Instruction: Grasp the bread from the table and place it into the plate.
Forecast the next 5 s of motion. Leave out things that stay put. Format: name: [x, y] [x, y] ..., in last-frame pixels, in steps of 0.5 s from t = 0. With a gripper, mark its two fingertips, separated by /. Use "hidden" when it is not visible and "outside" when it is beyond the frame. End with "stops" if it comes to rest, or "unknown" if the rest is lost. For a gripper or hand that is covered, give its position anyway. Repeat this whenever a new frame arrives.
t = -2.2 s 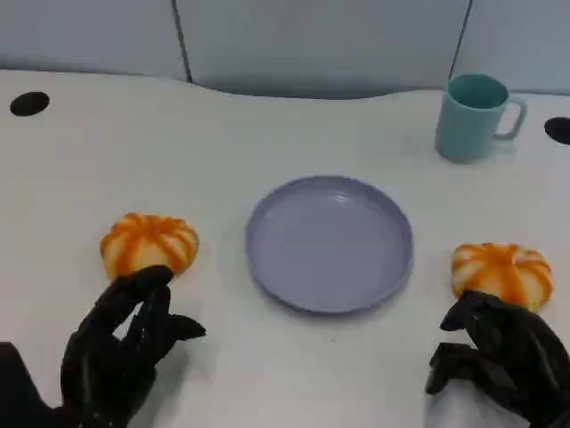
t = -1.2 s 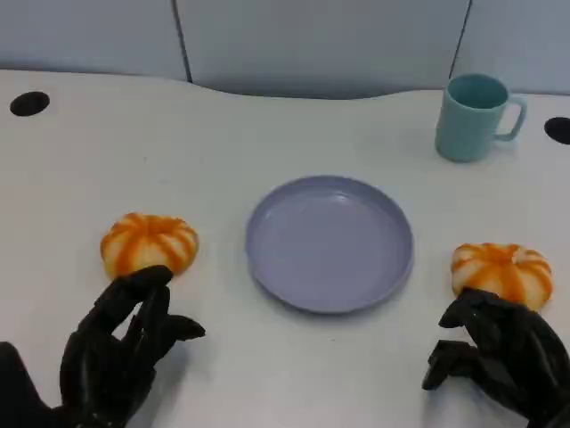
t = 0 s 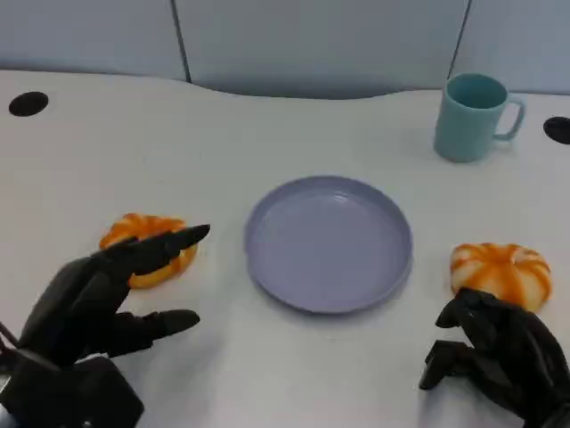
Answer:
orange striped bread bun: [149, 249] [149, 249] [149, 249] [149, 249] [149, 249] [149, 249] [148, 250] [148, 251] [147, 251] [158, 245] [167, 233]
left gripper: [198, 317]/[208, 228] [178, 297]/[192, 214] [159, 276]/[176, 200] [148, 264]/[167, 194] [152, 267]/[171, 201] [155, 270]/[175, 207] [156, 272]/[174, 215] [157, 274]/[173, 222] [158, 276]/[172, 230] [169, 269]/[182, 224] [180, 259]/[190, 215]
right gripper: [423, 387]/[438, 325] [424, 389]/[439, 327] [424, 392]/[440, 329] [426, 396]/[441, 332] [429, 401]/[444, 337] [432, 407]/[447, 341] [436, 413]/[451, 346] [440, 418]/[455, 351] [444, 424]/[459, 356] [439, 421]/[453, 354] [432, 418]/[446, 351]

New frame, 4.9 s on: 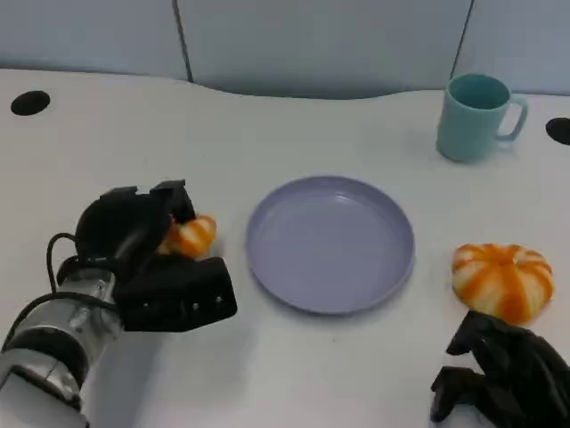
orange striped bread bun: [167, 239] [180, 209] [244, 172] [271, 188] [298, 203] [315, 218] [317, 233] [319, 245] stops
left gripper: [178, 263]/[190, 219] [196, 241]/[202, 195] [252, 209]/[266, 160] [273, 221]/[294, 177] [293, 233]/[322, 193] [306, 243]/[342, 202] [307, 248]/[350, 197] [312, 246]/[360, 187] [327, 218]/[363, 156] [311, 203]/[322, 138] [274, 221]/[261, 163]
right gripper: [435, 419]/[449, 352] [425, 414]/[438, 348] [419, 413]/[434, 347] [410, 413]/[424, 347] [400, 414]/[415, 347] [394, 414]/[409, 347] [393, 415]/[408, 348] [392, 416]/[407, 348] [393, 411]/[407, 345] [397, 402]/[412, 336] [400, 399]/[416, 335]

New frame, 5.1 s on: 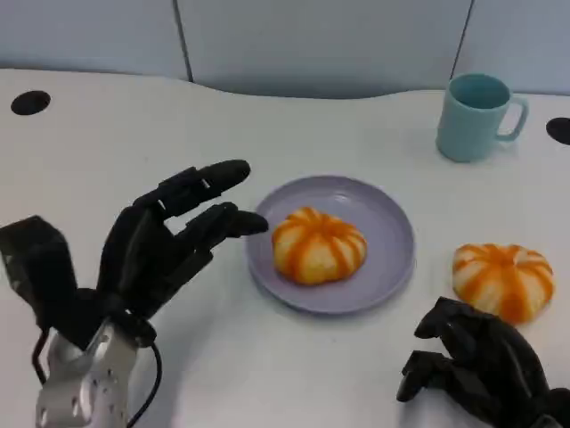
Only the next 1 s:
left gripper: [266, 225]/[248, 168] [214, 295]/[188, 235] [196, 333]/[164, 274]

